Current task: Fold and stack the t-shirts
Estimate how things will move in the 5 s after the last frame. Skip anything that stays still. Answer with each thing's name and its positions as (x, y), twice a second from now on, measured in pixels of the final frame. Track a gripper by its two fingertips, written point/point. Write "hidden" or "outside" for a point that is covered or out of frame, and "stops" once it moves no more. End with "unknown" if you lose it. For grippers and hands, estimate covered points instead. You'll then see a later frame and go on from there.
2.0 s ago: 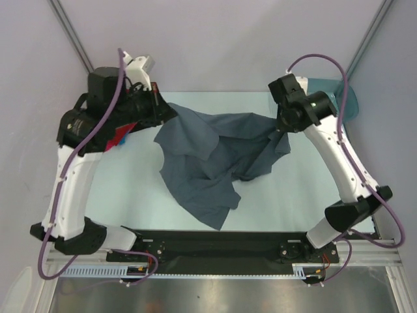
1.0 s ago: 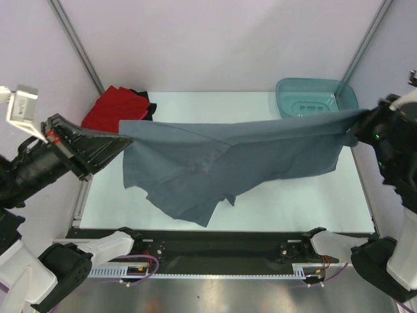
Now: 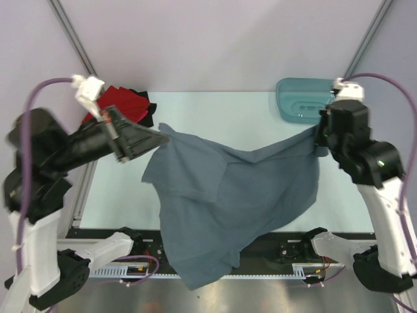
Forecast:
grey-blue t-shirt: (228, 194) (228, 188) (228, 168) (229, 166) (229, 167) (229, 167) (229, 167) (228, 166) (224, 167) (219, 168) (216, 169)
robot's left gripper: (170, 133)/(170, 133) (185, 129)/(185, 129) (182, 108)/(182, 108) (168, 112)/(178, 105) (173, 103)/(185, 94) (192, 162)/(207, 152) (189, 174)/(206, 167) (182, 171)/(201, 170) (165, 178)/(186, 180) (158, 181)/(179, 185) (177, 156)/(198, 158)
robot's right gripper: (322, 127)/(322, 127) (284, 129)/(284, 129) (273, 109)/(273, 109) (268, 105)/(287, 108) (277, 106)/(298, 109) (280, 142)/(300, 144) (278, 142)/(297, 146) (278, 141)/(297, 144) (279, 143)/(298, 146) (275, 162)/(294, 164) (261, 162)/(279, 163)

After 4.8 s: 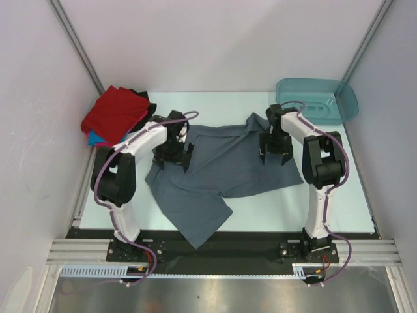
grey-blue t-shirt: (216, 169) (216, 169) (216, 169) (216, 169) (217, 174) (220, 179) stops
robot's left gripper: (165, 169)/(185, 172) (190, 178)/(210, 182) (178, 199)/(199, 204) (174, 217)/(194, 223) (169, 226)/(188, 235) (160, 237)/(181, 245) (183, 196)/(205, 204) (201, 167)/(222, 171) (201, 167)/(223, 170) (201, 159)/(222, 160) (201, 160)/(222, 161)
robot's right gripper: (265, 163)/(283, 164) (259, 162)/(277, 163) (259, 165)/(276, 165) (259, 168)/(277, 170) (262, 176)/(280, 179) (275, 191)/(295, 193) (277, 167)/(298, 171) (278, 139)/(288, 145) (274, 131)/(282, 138) (278, 137)/(286, 143) (277, 141)/(281, 144)

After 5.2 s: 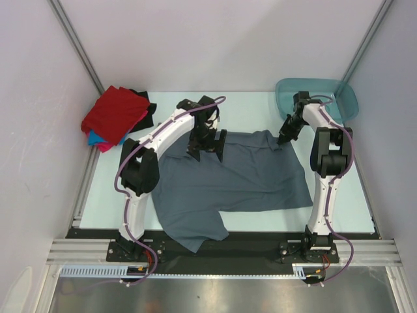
robot's left gripper: (200, 160)/(221, 161) (198, 160)/(218, 161) (195, 162)/(216, 163) (177, 148)/(198, 147) (178, 154)/(198, 149) (183, 158)/(199, 153) (188, 155)/(190, 155) (189, 156)/(189, 156) (192, 156)/(192, 156) (190, 170)/(190, 170) (182, 164)/(202, 159)
robot's right gripper: (279, 143)/(279, 143) (292, 125)/(292, 125) (287, 127)/(302, 131) (254, 128)/(269, 132) (253, 137)/(268, 140) (257, 139)/(272, 143) (257, 139)/(272, 143) (257, 139)/(272, 143) (256, 143)/(271, 146) (255, 147)/(269, 150) (263, 149)/(277, 153)

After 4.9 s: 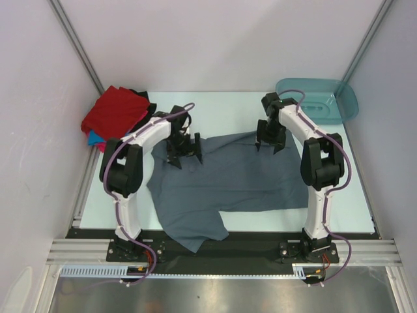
robot's left gripper: (182, 167)/(202, 162) (184, 148)/(204, 144) (184, 145)/(204, 141) (184, 145)/(204, 141) (184, 145)/(204, 142) (184, 146)/(204, 142) (184, 146)/(204, 143) (185, 147)/(204, 143) (185, 147)/(204, 143) (185, 148)/(204, 144) (169, 135)/(189, 129)
robot's right gripper: (260, 150)/(275, 153) (271, 138)/(283, 144) (273, 137)/(283, 145) (277, 138)/(288, 146) (286, 140)/(297, 146) (287, 142)/(293, 145) (290, 144)/(290, 144) (294, 140)/(294, 140) (299, 135)/(299, 135) (296, 136)/(306, 141) (293, 129)/(303, 135)

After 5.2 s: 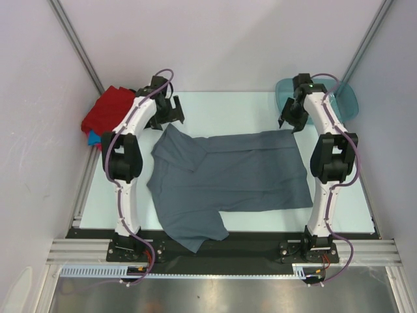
robot's left gripper: (162, 129)/(181, 123) (163, 128)/(181, 121) (165, 133)/(182, 126) (165, 132)/(165, 132) (162, 113)/(167, 110) (159, 130)/(168, 125) (154, 127)/(160, 123) (155, 115)/(160, 112) (161, 120)/(163, 118) (159, 126)/(161, 124) (153, 131)/(159, 127)
robot's right gripper: (281, 127)/(292, 132) (272, 124)/(284, 128) (272, 127)/(283, 131) (270, 127)/(281, 131) (266, 130)/(277, 134) (265, 130)/(278, 134) (268, 119)/(286, 124) (266, 100)/(285, 106) (272, 103)/(288, 115) (274, 105)/(289, 117) (284, 162)/(302, 167)

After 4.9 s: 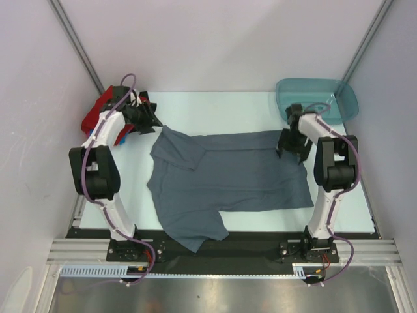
robot's left gripper: (155, 130)/(161, 125) (142, 125)/(152, 120) (138, 132)/(156, 121) (147, 139)/(164, 129) (160, 149)/(177, 140) (159, 150)/(176, 141) (154, 144)/(172, 136) (151, 143)/(169, 134) (150, 137)/(168, 127) (155, 136)/(172, 126) (168, 147)/(183, 136)
robot's right gripper: (282, 157)/(299, 163) (274, 139)/(292, 143) (267, 129)/(287, 134) (240, 153)/(261, 155) (214, 191)/(229, 188) (216, 203)/(226, 200) (221, 208)/(236, 204) (222, 198)/(242, 193) (222, 123)/(244, 119) (229, 135)/(248, 136) (229, 142)/(247, 145)

